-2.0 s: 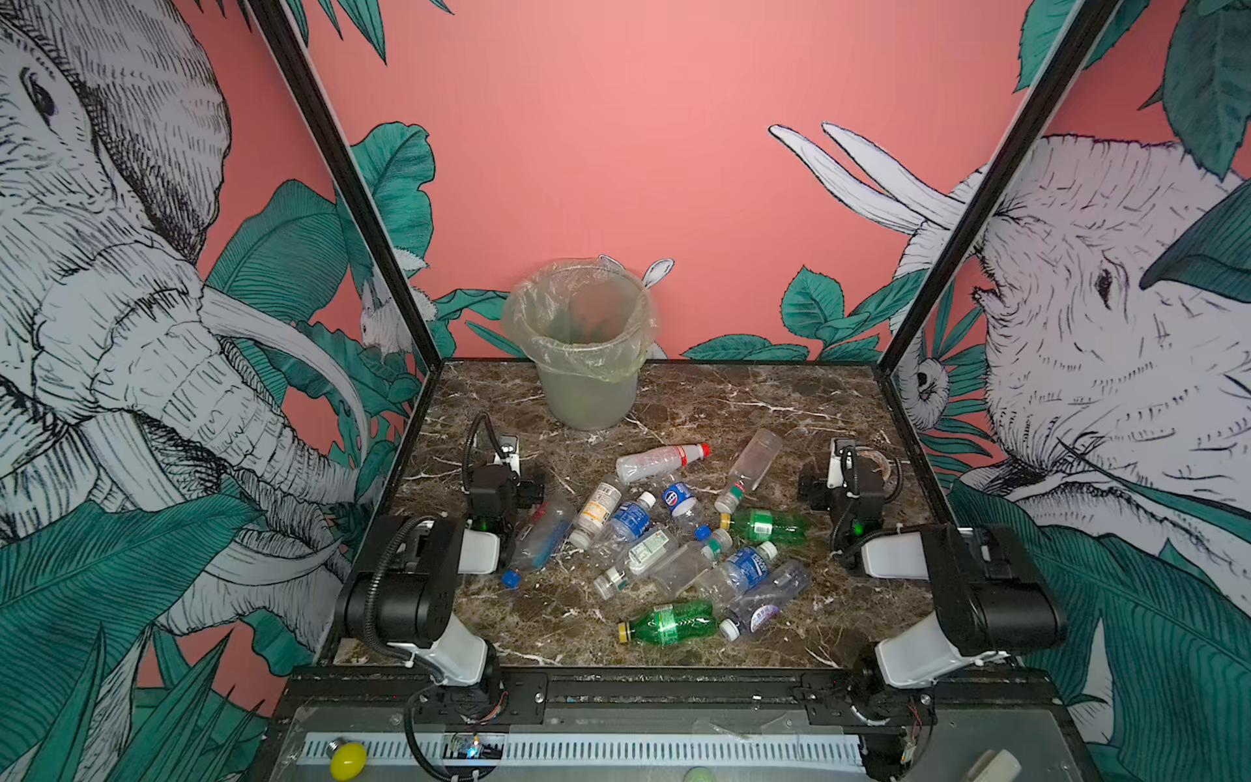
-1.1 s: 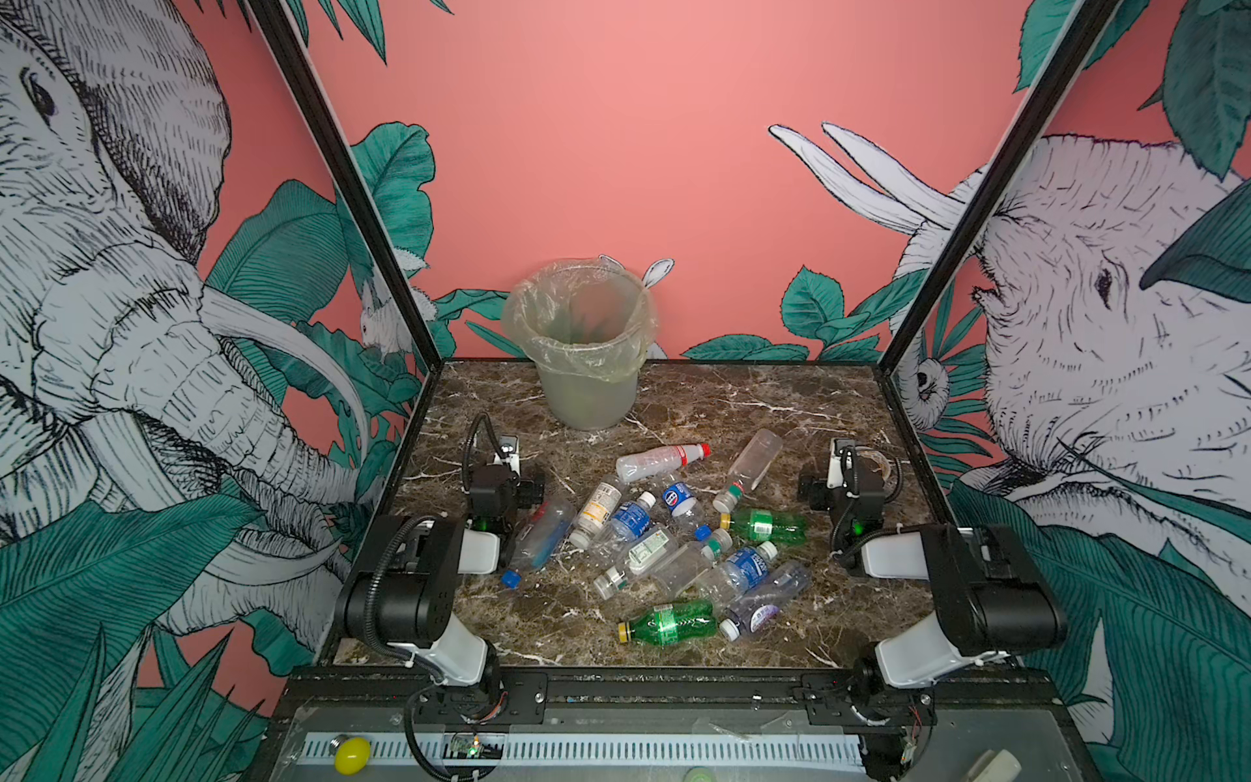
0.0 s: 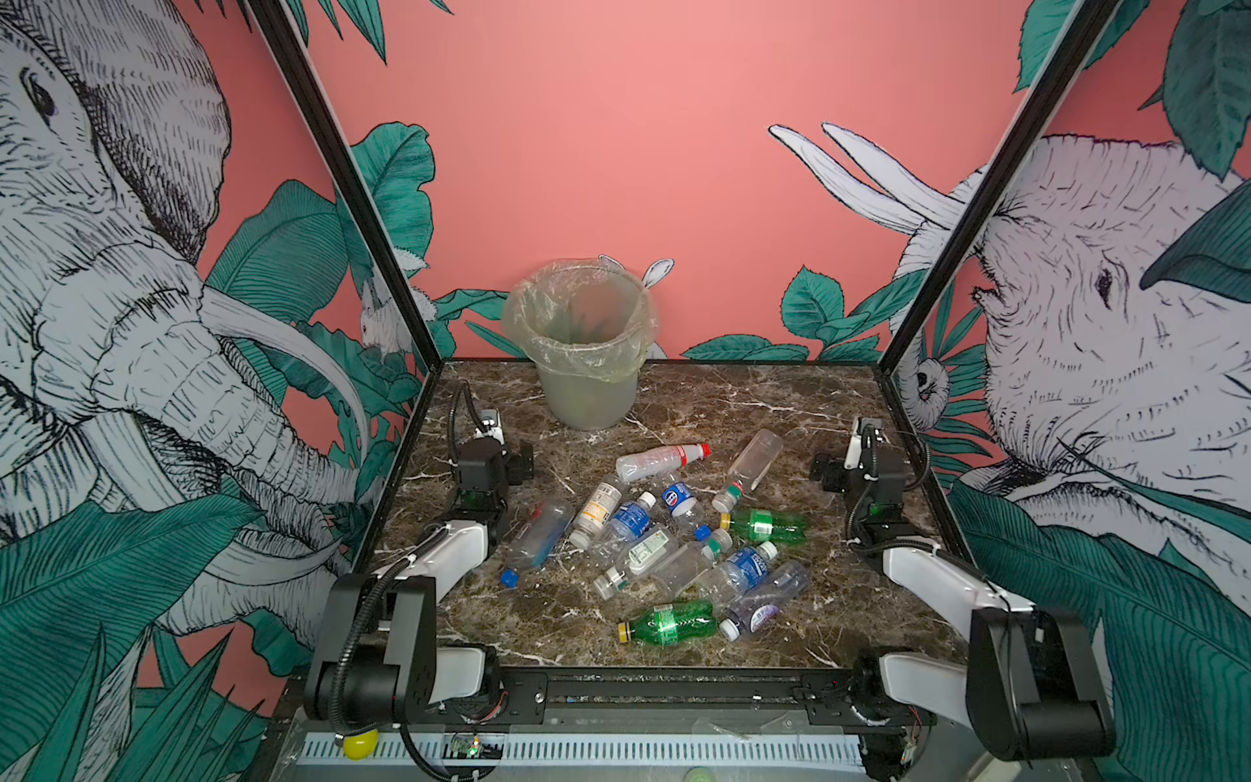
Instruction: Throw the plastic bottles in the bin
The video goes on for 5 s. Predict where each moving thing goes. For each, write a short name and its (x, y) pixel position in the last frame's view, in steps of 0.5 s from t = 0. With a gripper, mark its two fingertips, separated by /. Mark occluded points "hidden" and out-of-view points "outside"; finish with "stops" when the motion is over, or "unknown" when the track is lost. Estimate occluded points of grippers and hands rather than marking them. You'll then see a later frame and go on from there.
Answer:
clear bottle with red and white label: (749, 469) (749, 469) (749, 469) (749, 469) (749, 469) (749, 469) (745, 466) (737, 460) (729, 443) (718, 417) (703, 392)
robot's left gripper: (468, 443)/(516, 440) (469, 436)/(517, 425) (489, 459)/(535, 445) (500, 465)/(544, 450) (505, 465)/(548, 450) (506, 466)/(549, 450) (510, 475)/(551, 458) stops
robot's right gripper: (820, 444)/(869, 451) (821, 433)/(866, 453) (789, 442)/(832, 466) (756, 445)/(796, 471) (740, 443)/(776, 471) (736, 446)/(769, 473) (734, 452)/(761, 473) (729, 450)/(746, 465) (722, 429)/(737, 443) (713, 402)/(726, 417) (697, 383)/(708, 395)

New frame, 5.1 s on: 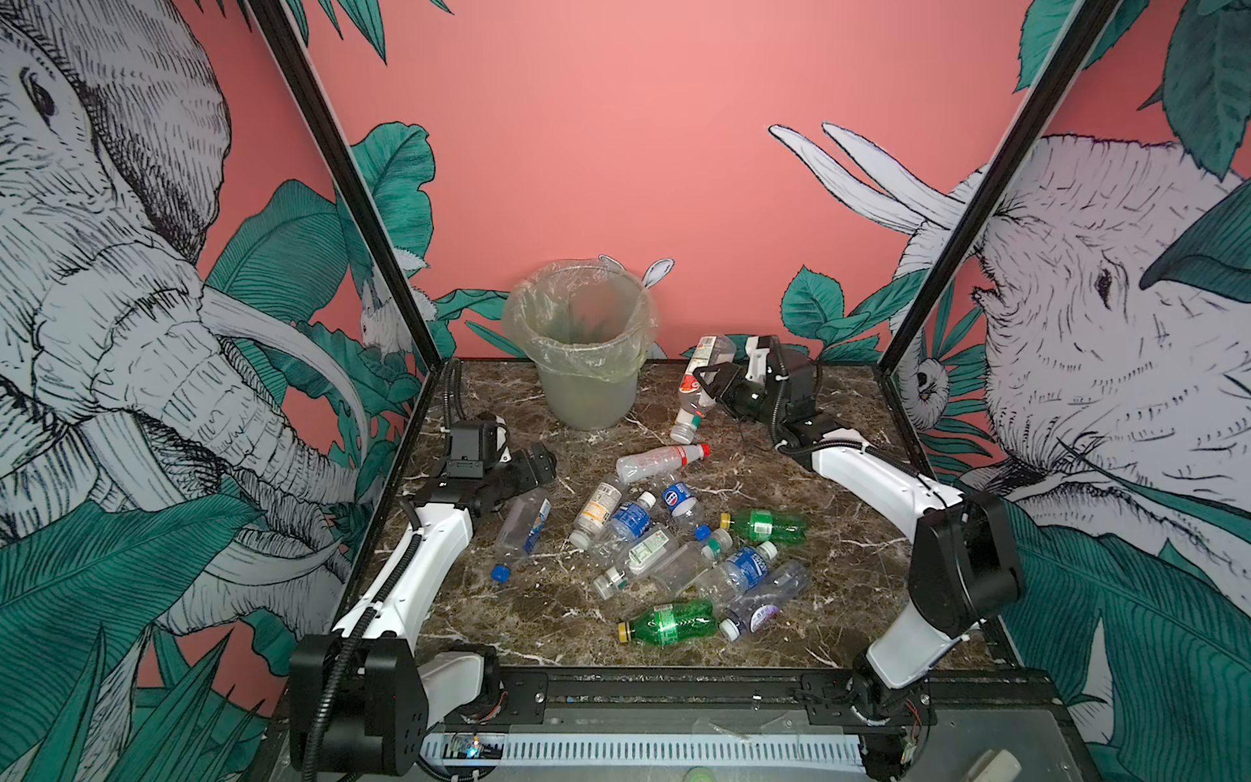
clear bottle with red and white label: (698, 385) (683, 357) (668, 342) (612, 262) hidden hidden hidden hidden hidden hidden hidden
robot's left gripper: (512, 477)/(552, 457) (514, 478)/(553, 457) (515, 480)/(554, 459) (518, 479)/(556, 458) (514, 476)/(553, 456) (509, 480)/(550, 460) (505, 500)/(547, 479) (498, 515)/(543, 495) (494, 518)/(541, 502) (506, 516)/(552, 507) (510, 523)/(553, 516)
robot's right gripper: (694, 373)/(704, 385) (680, 347)/(688, 354) (660, 335)/(670, 338) (599, 249)/(629, 256) (624, 242)/(656, 245) (681, 322)/(716, 321) (721, 383)/(759, 384) (726, 430)/(764, 432) (725, 444)/(761, 447) stops

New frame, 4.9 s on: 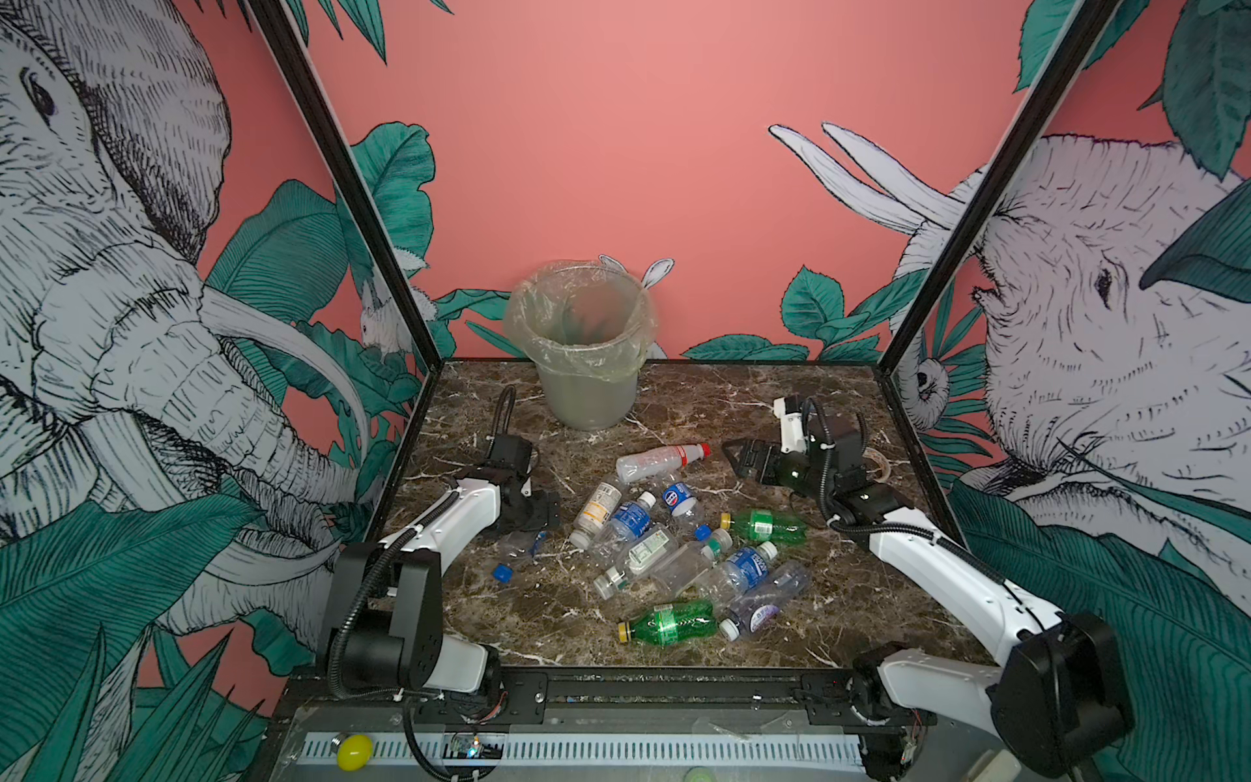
clear bottle with blue cap: (522, 532) (530, 534) (533, 527) (537, 515) (543, 494) (549, 473) (549, 450) (544, 426) (540, 401) (541, 323) hidden
robot's left gripper: (509, 525)/(554, 517) (515, 523)/(551, 516) (520, 517)/(548, 510) (528, 499)/(553, 493) (536, 478)/(560, 472) (542, 459)/(564, 452) (547, 438)/(568, 431) (546, 407)/(568, 400) (530, 389)/(554, 385) (532, 260)/(569, 243) (519, 235)/(556, 216)
robot's right gripper: (724, 446)/(758, 451) (723, 445)/(756, 452) (722, 445)/(755, 453) (731, 444)/(764, 457) (737, 447)/(771, 464) (737, 455)/(769, 475) (735, 451)/(765, 471) (730, 450)/(757, 471) (730, 449)/(758, 470) (738, 448)/(766, 470) (753, 458)/(786, 477)

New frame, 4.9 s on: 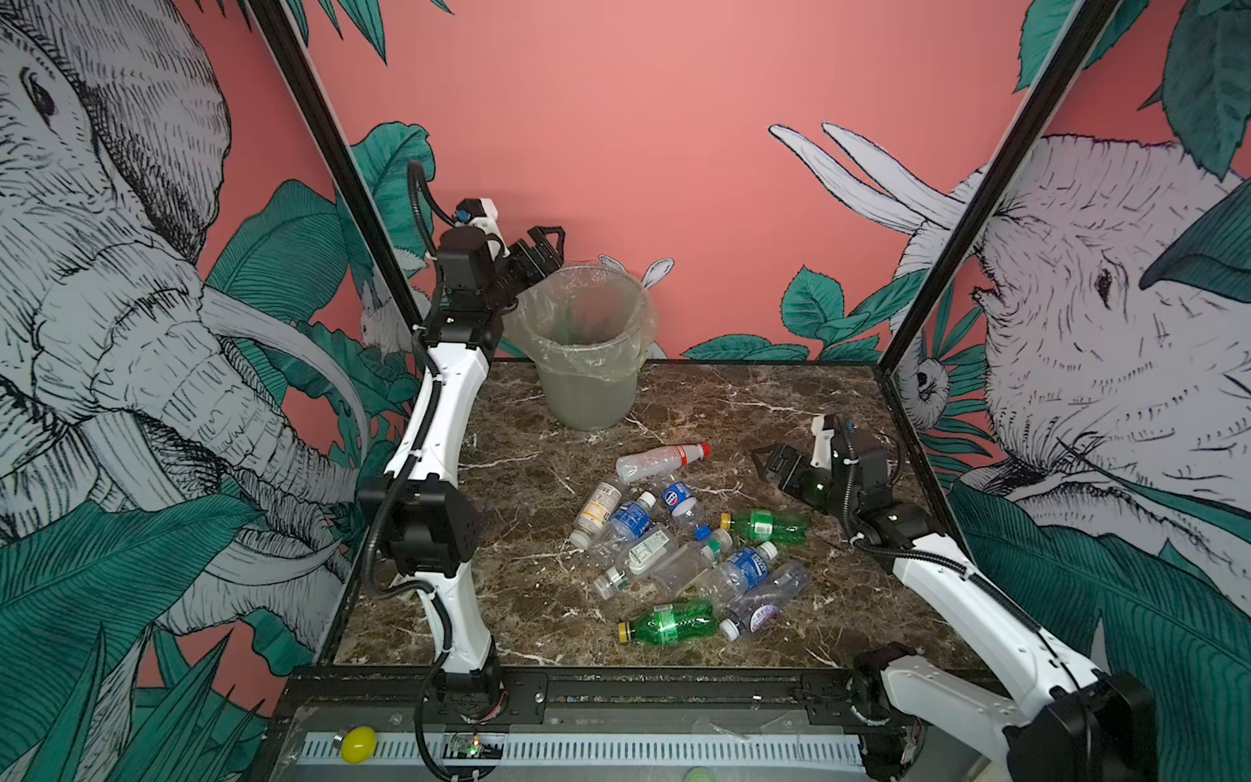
green bottle with yellow cap: (768, 526) (768, 526) (768, 526) (768, 526) (768, 526) (768, 526) (766, 526) (769, 521) (772, 515) (769, 508) (765, 499)
robot's left gripper: (528, 253)/(562, 232) (507, 266)/(551, 256) (520, 361)/(560, 352) (529, 399)/(567, 392) (529, 437)/(568, 430) (528, 451)/(568, 444) (536, 456)/(574, 447) (535, 464)/(573, 453) (532, 467)/(570, 457) stops
robot's right gripper: (753, 453)/(786, 472) (758, 463)/(794, 485) (774, 470)/(809, 501) (787, 478)/(819, 517) (778, 496)/(806, 538) (779, 509)/(802, 554) (772, 505)/(789, 547) (770, 505)/(781, 535) (774, 496)/(783, 523) (770, 489)/(778, 514) (763, 480)/(770, 502)

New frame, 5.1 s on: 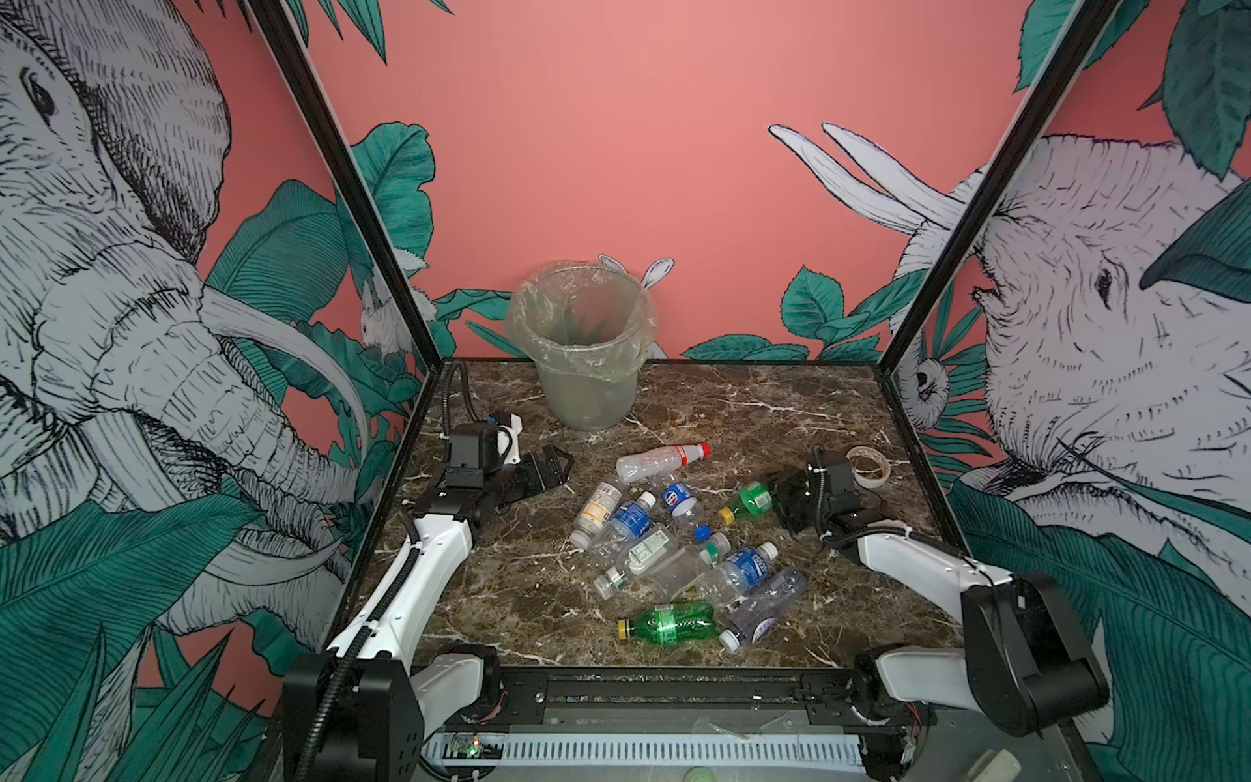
green bottle with yellow cap: (764, 497) (762, 475) (751, 442) (722, 393) (706, 374) (695, 368) (639, 320) (606, 291) hidden hidden hidden
robot's left gripper: (533, 474)/(570, 458) (530, 475)/(567, 458) (527, 483)/(565, 465) (525, 486)/(563, 468) (524, 489)/(562, 470) (524, 489)/(562, 470) (531, 494)/(568, 476) stops
robot's right gripper: (763, 476)/(771, 498) (760, 454)/(770, 472) (751, 420)/(760, 437) (721, 374)/(731, 386) (700, 337)/(709, 347) (706, 369)/(717, 375) (664, 318)/(675, 322) (603, 264)/(627, 278) (655, 268)/(685, 271) (672, 345)/(703, 349) (683, 380)/(716, 385)

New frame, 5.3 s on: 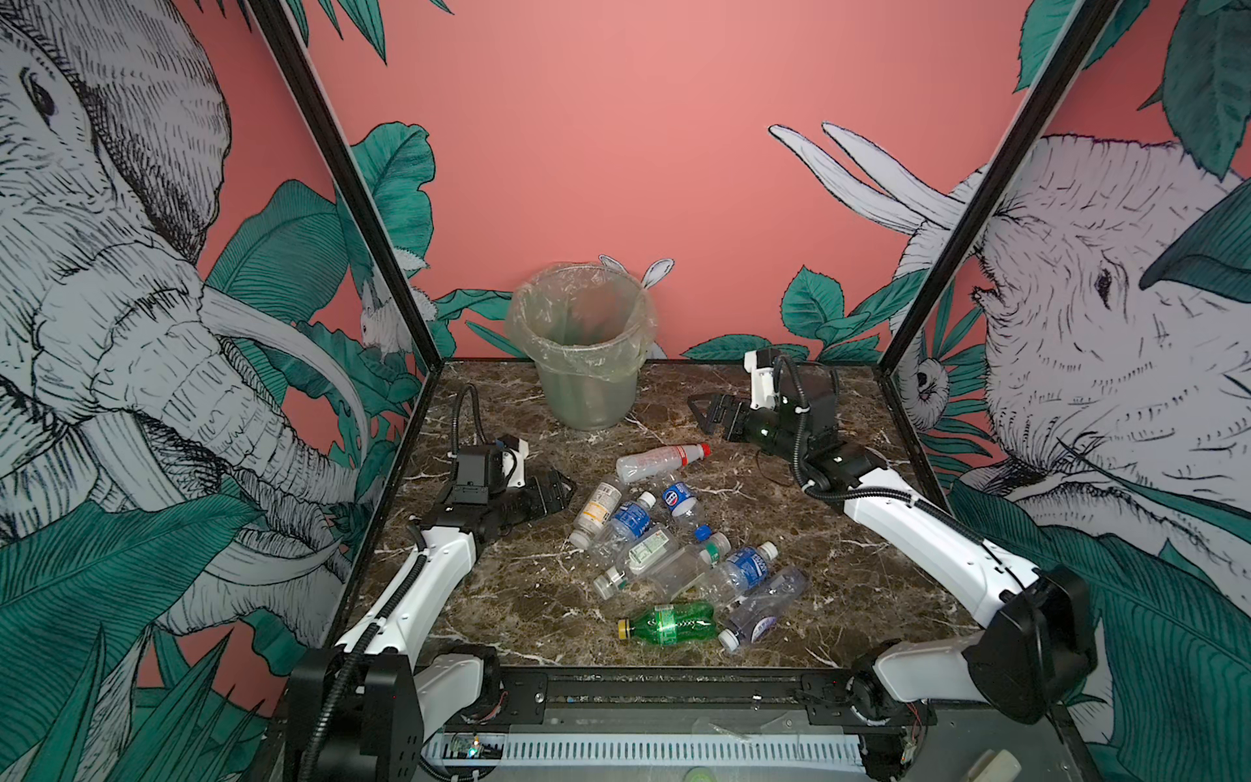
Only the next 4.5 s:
bottle with white and orange label: (596, 514) (596, 514) (596, 514) (596, 514) (596, 514) (594, 514) (588, 514) (584, 506) (582, 489) (581, 473)
robot's left gripper: (536, 499)/(573, 485) (542, 504)/(578, 492) (565, 500)/(603, 493) (572, 497)/(611, 496) (578, 506)/(613, 506) (575, 507)/(608, 509) (572, 511)/(599, 513) (574, 511)/(598, 512) (575, 495)/(598, 494) (574, 476)/(595, 475)
robot's right gripper: (689, 400)/(722, 405) (703, 440)/(738, 449) (708, 459)/(743, 470) stops

